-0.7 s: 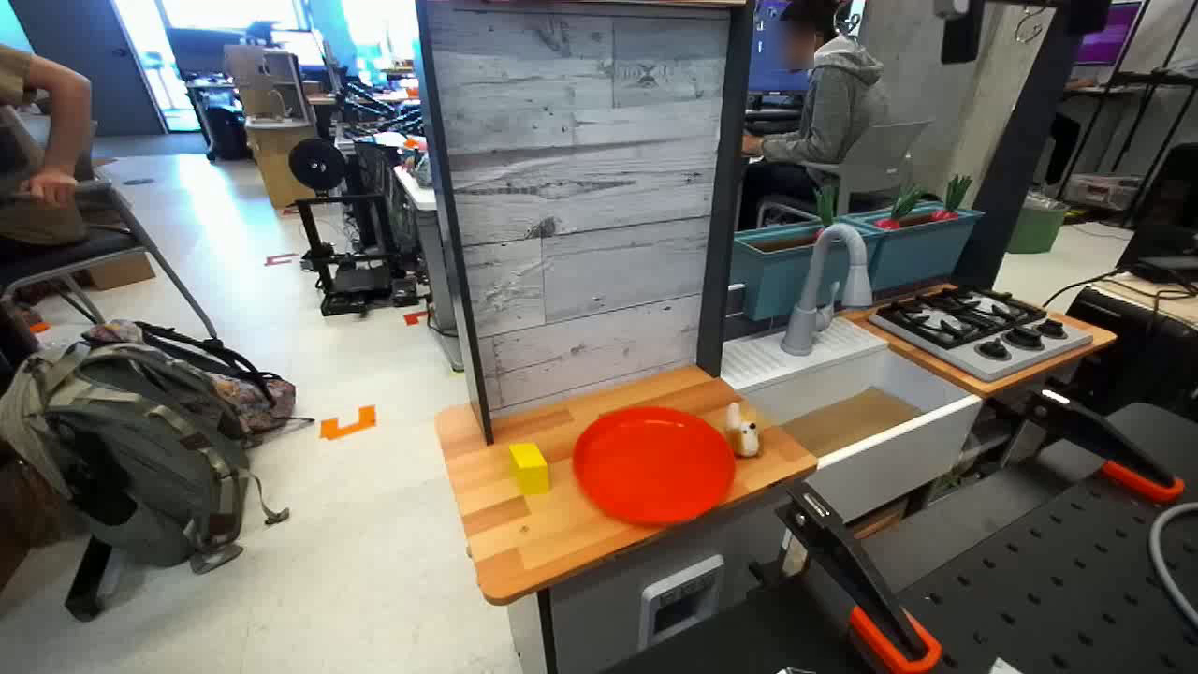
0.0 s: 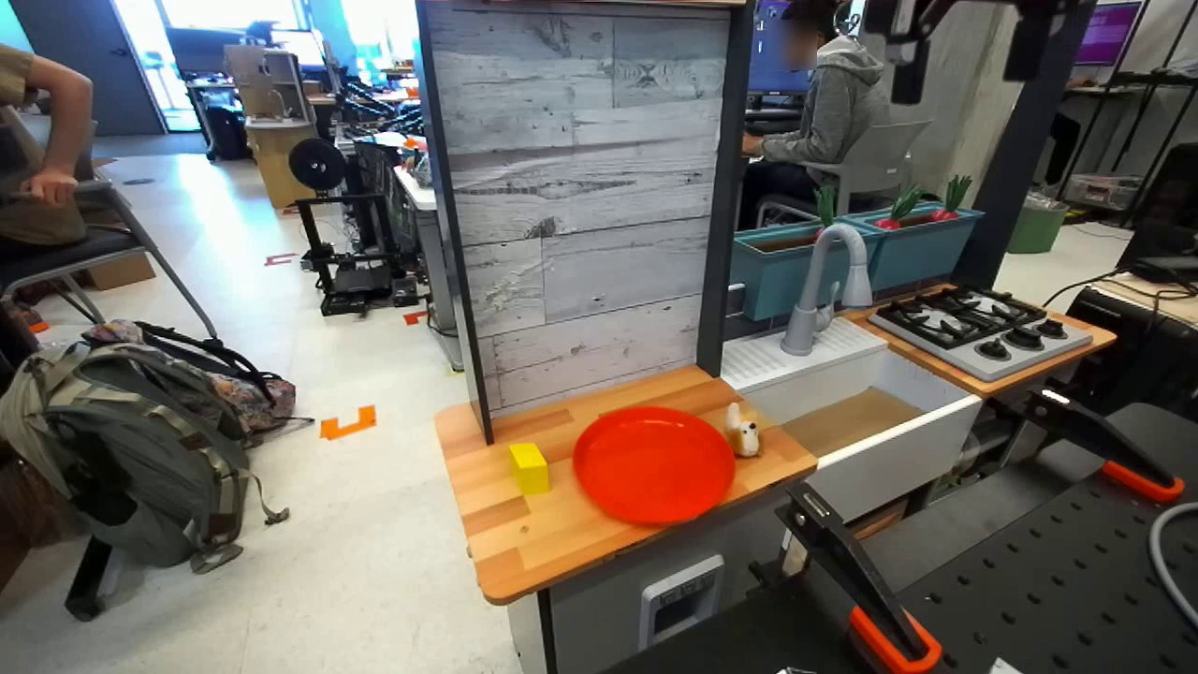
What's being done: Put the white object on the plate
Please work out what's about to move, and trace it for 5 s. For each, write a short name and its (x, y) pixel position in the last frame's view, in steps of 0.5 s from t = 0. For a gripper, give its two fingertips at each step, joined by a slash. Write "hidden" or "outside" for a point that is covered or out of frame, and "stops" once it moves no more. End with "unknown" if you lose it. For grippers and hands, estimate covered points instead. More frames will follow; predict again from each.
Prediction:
small white and brown plush toy: (743, 433) (743, 433) (743, 433) (743, 433) (740, 431) (741, 424) (746, 415) (735, 407) (699, 415) (670, 443) (672, 447)
gripper: (1015, 81)/(911, 104) (895, 259)/(814, 274) (853, 370)/(785, 385) (819, 399)/(758, 415) (791, 404)/(733, 421) (771, 411)/(717, 428) (749, 417)/(727, 424) (733, 405)/(725, 407) (688, 411)/(679, 414) (660, 445)/(651, 450) (678, 437)/(645, 454)

